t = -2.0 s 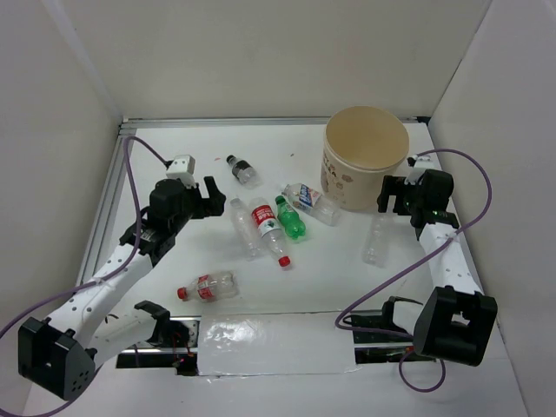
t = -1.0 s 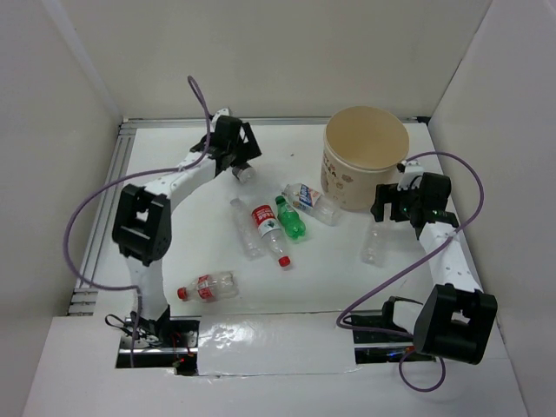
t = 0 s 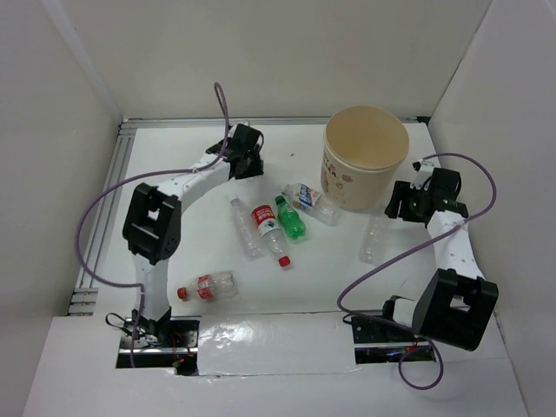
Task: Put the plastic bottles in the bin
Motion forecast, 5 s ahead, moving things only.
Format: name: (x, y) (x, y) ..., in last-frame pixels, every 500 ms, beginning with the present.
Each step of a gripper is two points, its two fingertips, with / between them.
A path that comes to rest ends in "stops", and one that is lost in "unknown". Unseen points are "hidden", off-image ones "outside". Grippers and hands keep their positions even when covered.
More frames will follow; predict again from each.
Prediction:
small bottle with black cap and label: hidden (348, 101) (367, 152) hidden hidden (356, 165) (358, 166) (353, 161) (353, 160) hidden hidden
clear bottle with blue-white cap: (374, 239) (374, 239) (385, 239) (408, 208) (436, 153) (365, 109) (353, 154) hidden (368, 162) stops
short cola bottle with red cap: (209, 287) (209, 287) (209, 287) (209, 287) (209, 287) (209, 286) (209, 274) (241, 195) (320, 115) (347, 155) (347, 153)
robot's left gripper: (248, 174)/(260, 171) (334, 111)/(346, 114) (348, 137)/(373, 146) (310, 135)/(339, 142) (222, 253)/(247, 235) (207, 281)/(225, 254) (209, 286)/(224, 266) (238, 230)/(251, 220) (324, 122)/(338, 118) (334, 129)/(359, 126) (231, 186)/(258, 178)
robot's right gripper: (385, 211)/(403, 213) (378, 222)/(399, 227) (373, 226)/(388, 232) (398, 218)/(410, 223) (434, 149)/(449, 148) (354, 103)/(367, 95) (349, 123)/(372, 111) (348, 172)/(354, 161) (348, 228)/(356, 213) (338, 231)/(350, 209) (311, 217)/(324, 196)

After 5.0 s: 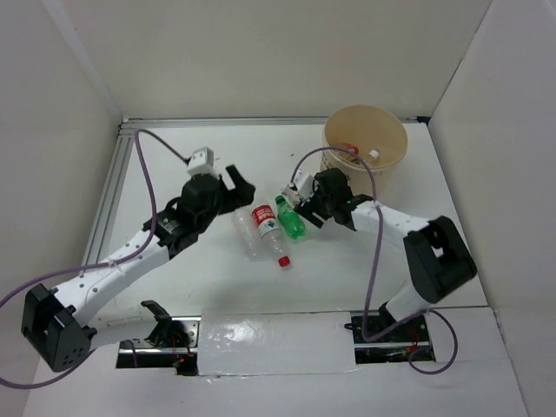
clear bottle with blue-orange label: (311, 202) (305, 192) (294, 148) (356, 121) (372, 156) stops
clear bottle with white cap: (246, 228) (245, 228) (241, 229) (240, 230) (246, 207) (290, 131) (355, 116) (357, 141) (357, 146) stops
green bottle: (290, 219) (290, 220) (289, 222) (289, 222) (289, 222) (289, 222) (289, 222) (289, 222) (289, 217) (286, 184) (329, 148)
robot's left gripper: (228, 195)/(254, 187) (217, 233)/(242, 222) (229, 233)/(253, 223) (228, 234)/(253, 225) (230, 233)/(244, 231) (294, 126)/(308, 126) (349, 129)/(369, 131) (284, 137)/(313, 139) (214, 237)/(240, 232) (228, 233)/(254, 226) (251, 230)/(276, 222)
robot's right gripper: (311, 215)/(324, 195) (306, 211)/(312, 200) (292, 153)/(303, 137) (345, 136)/(371, 121) (348, 159)/(367, 138) (358, 201)/(358, 201) (348, 232)/(358, 216) (307, 238)/(320, 225) (282, 228)/(299, 220) (281, 209)/(292, 200) (332, 141)/(349, 133)

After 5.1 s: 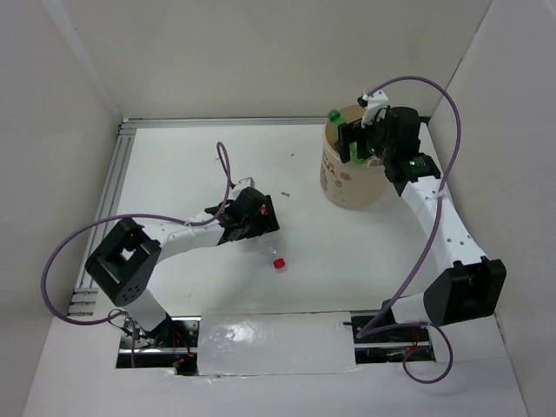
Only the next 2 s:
tall bottle with red cap and red-white label: (268, 233) (274, 232) (337, 138) (367, 141) (373, 146)
robot's left gripper: (252, 232)/(277, 225) (274, 227)/(277, 226) (341, 116)/(352, 116) (349, 126)/(375, 122) (318, 123)/(347, 124)
robot's right gripper: (336, 143)/(363, 131) (367, 149)/(393, 138) (380, 201)/(382, 200) (368, 224)/(390, 208) (376, 219)/(405, 211)

